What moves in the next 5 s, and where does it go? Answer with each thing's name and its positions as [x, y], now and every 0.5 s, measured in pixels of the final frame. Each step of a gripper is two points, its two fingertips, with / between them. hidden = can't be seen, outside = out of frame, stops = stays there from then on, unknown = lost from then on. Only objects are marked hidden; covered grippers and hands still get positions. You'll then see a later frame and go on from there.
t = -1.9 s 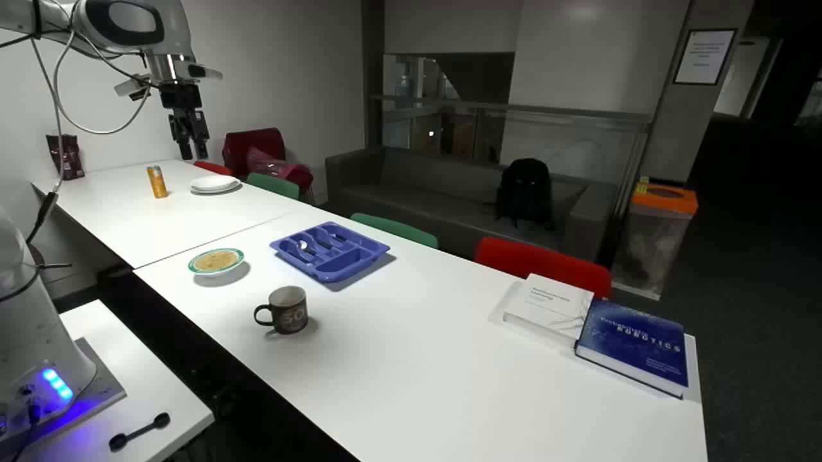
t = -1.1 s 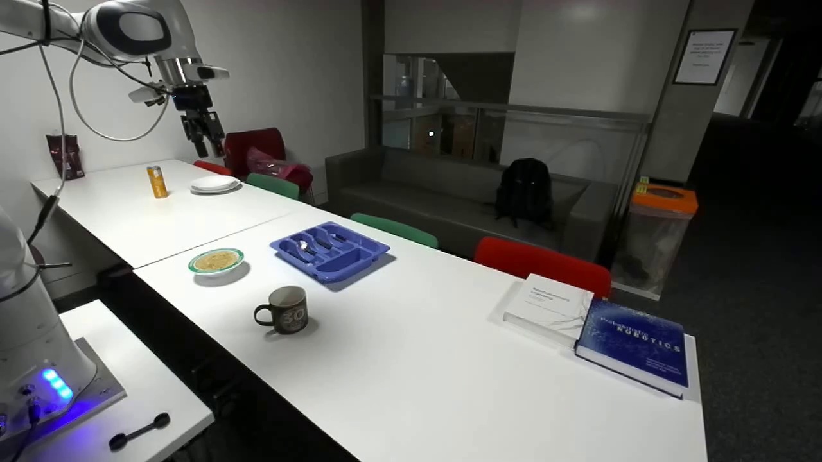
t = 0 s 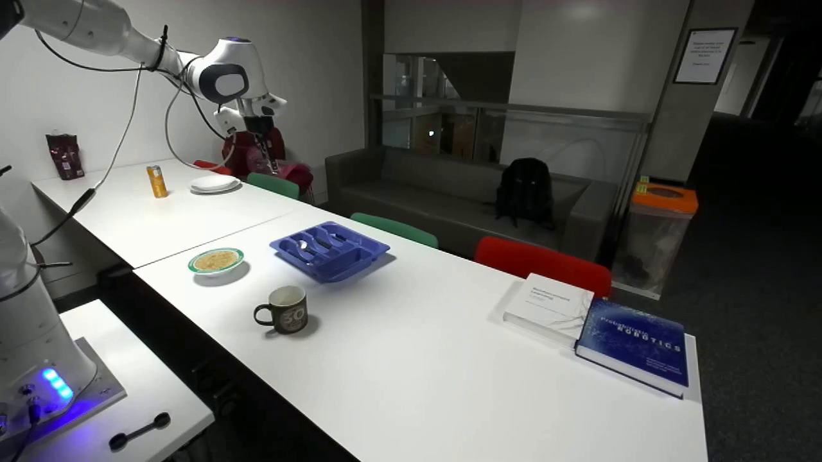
gripper: [276, 171]/[268, 159] [276, 173]/[267, 162] [275, 208]/[261, 198] [299, 218]/[285, 209] [311, 219]/[306, 208] [298, 221]/[298, 209] [307, 225]/[310, 211] [319, 246]/[329, 231] [320, 246]/[332, 232] [314, 247]/[327, 234] [313, 250]/[328, 237]

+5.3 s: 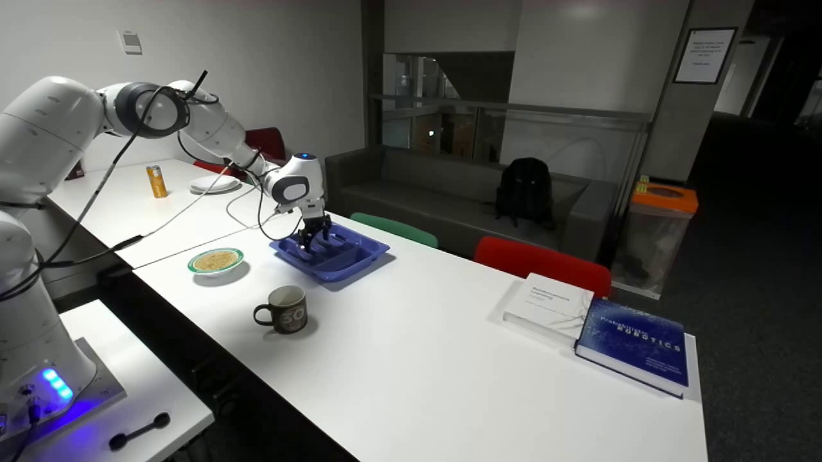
metal spoon: [310, 249] [310, 249] [310, 249] [310, 249] [311, 250] [312, 250] [311, 244] [308, 225] [305, 212] [288, 220] [268, 230]
gripper: [310, 253]/[326, 241] [307, 255]/[324, 243] [306, 256]/[323, 245] [308, 258]/[324, 247] [315, 256]/[324, 250] [319, 255]/[321, 253] [319, 249]/[321, 248] [316, 223]/[318, 222] [313, 209]/[316, 206] [293, 214]/[295, 211] [269, 235]/[270, 233]

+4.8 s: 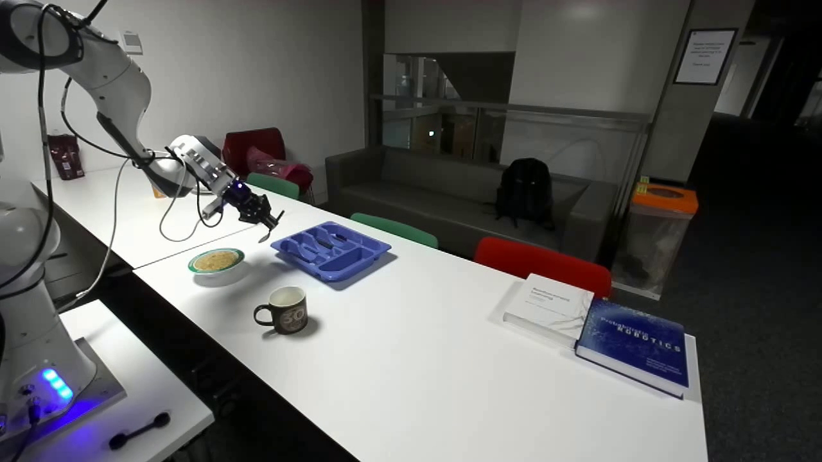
metal spoon: [270, 230] [265, 231] [260, 231] [255, 232] [250, 236] [246, 239] [242, 238] [238, 237] [236, 235] stops
gripper: [275, 227]/[277, 225] [264, 241]/[266, 239] [262, 237]/[264, 234] [260, 232]/[262, 230] [259, 233]/[261, 231] [251, 238]/[253, 236] [247, 238]/[249, 236] [243, 235]/[244, 233] [240, 232]/[241, 230] stops

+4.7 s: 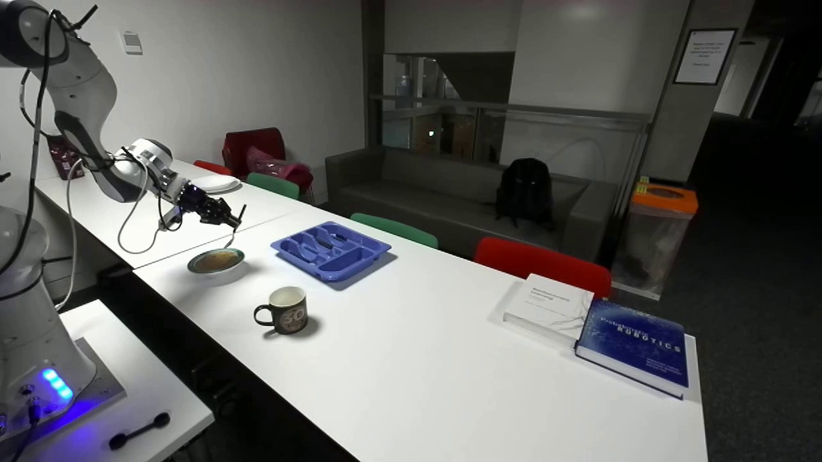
metal spoon: [235, 230] [235, 232] [236, 233] [236, 236] [234, 243] [232, 246] [232, 247] [232, 248] stops
gripper: [239, 226]/[240, 224] [243, 231]/[244, 229] [243, 231]/[244, 229] [242, 232]/[243, 230] [238, 242]/[239, 240] [236, 247]/[237, 245] stops

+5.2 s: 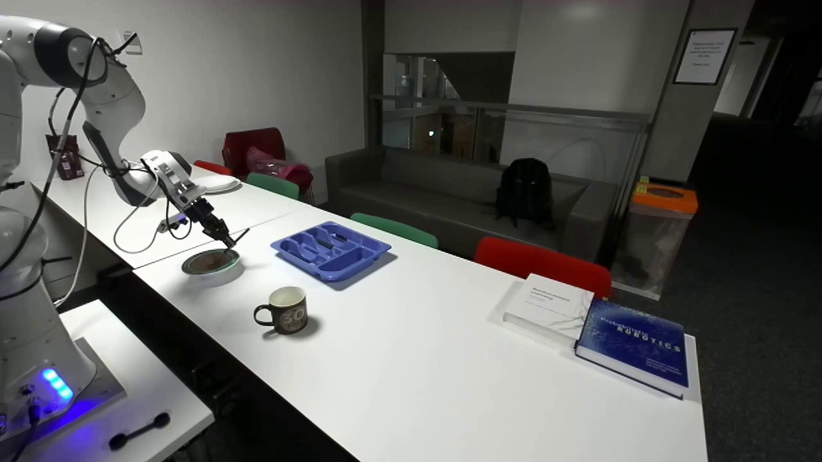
metal spoon: [226, 249] [227, 249] [226, 249] [228, 249] [229, 249] [230, 249] [231, 247] [230, 244] [226, 241] [220, 238] [214, 235]

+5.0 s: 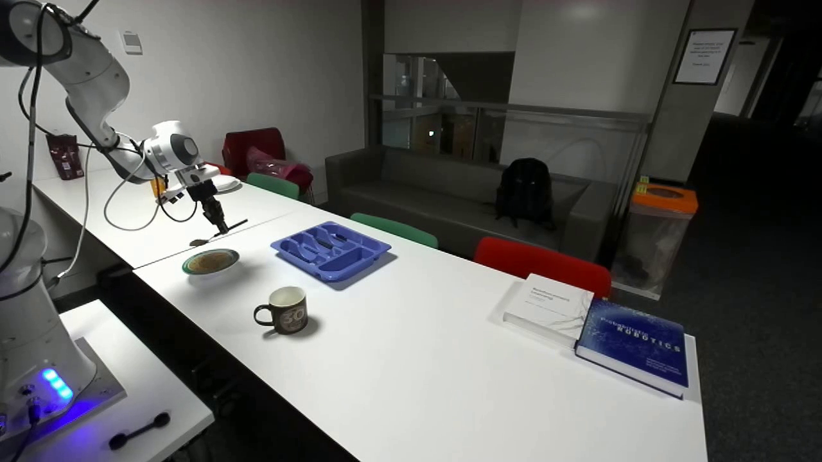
metal spoon: [214, 235] [212, 228] [207, 222] [202, 217] [198, 212] [194, 209] [194, 209] [194, 209] [195, 209] stops
gripper: [227, 233]/[227, 232] [224, 228]/[225, 227] [219, 222]/[220, 220] [212, 215]/[213, 213] stops

